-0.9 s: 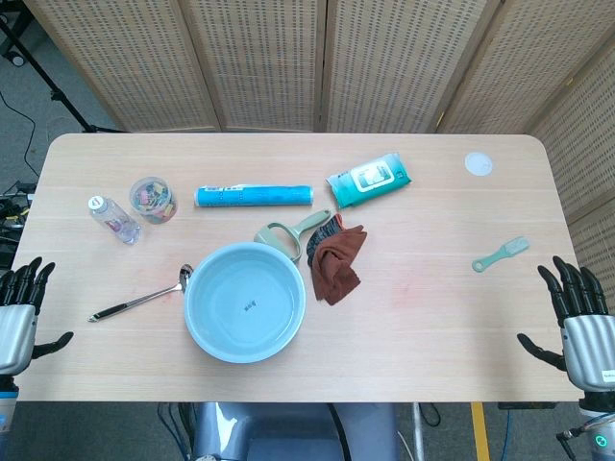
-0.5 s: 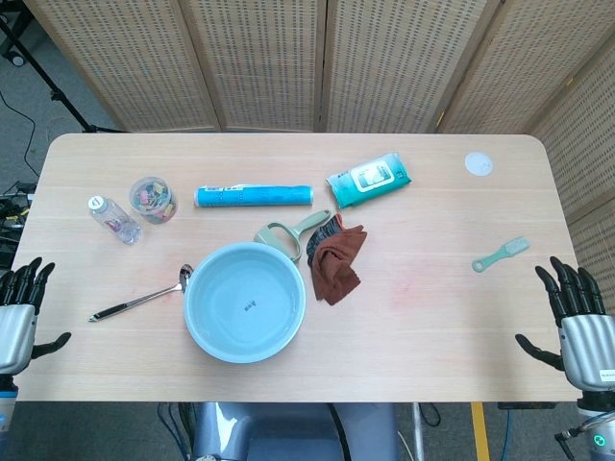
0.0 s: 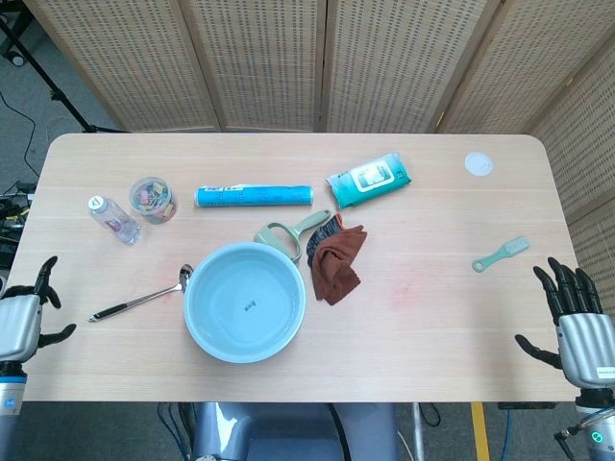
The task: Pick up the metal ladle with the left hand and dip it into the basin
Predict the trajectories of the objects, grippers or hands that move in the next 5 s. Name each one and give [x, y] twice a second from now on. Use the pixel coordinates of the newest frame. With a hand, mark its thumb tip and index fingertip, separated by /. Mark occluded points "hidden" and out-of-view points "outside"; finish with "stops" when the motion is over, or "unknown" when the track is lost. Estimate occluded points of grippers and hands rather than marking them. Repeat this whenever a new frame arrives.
metal ladle with black handle: [145, 296] [145, 296] [145, 296] [145, 296] [145, 296] [147, 297] [149, 300] [124, 290] [86, 290] [78, 291] [172, 289]
left robot hand: [75, 326]/[56, 256] [97, 324]/[94, 281] [111, 314]/[113, 292] [118, 316]/[120, 298] [122, 316]/[124, 305] [122, 315]/[123, 308] [119, 309]/[120, 306] [88, 300]/[90, 294] [41, 298]/[44, 291] [31, 293]/[34, 284] [132, 275]/[135, 266]

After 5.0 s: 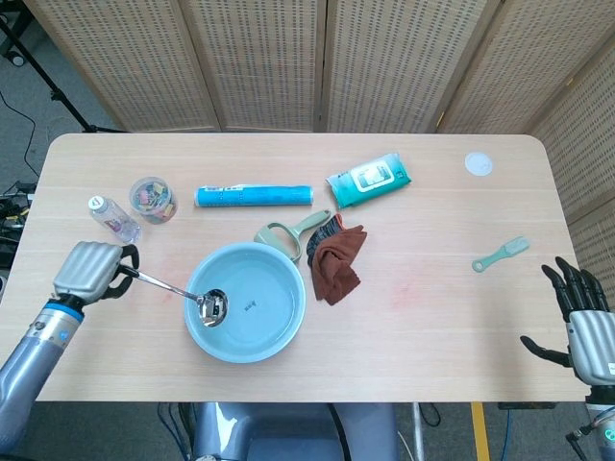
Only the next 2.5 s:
metal ladle with black handle: [172, 289] [228, 290] [246, 290] [248, 285] [242, 280] [228, 277]
left robot hand: [132, 275]/[135, 266] [189, 271]/[193, 262] [212, 272]/[216, 263] [216, 269]/[220, 260] [206, 264]/[211, 255] [190, 259]/[195, 249]

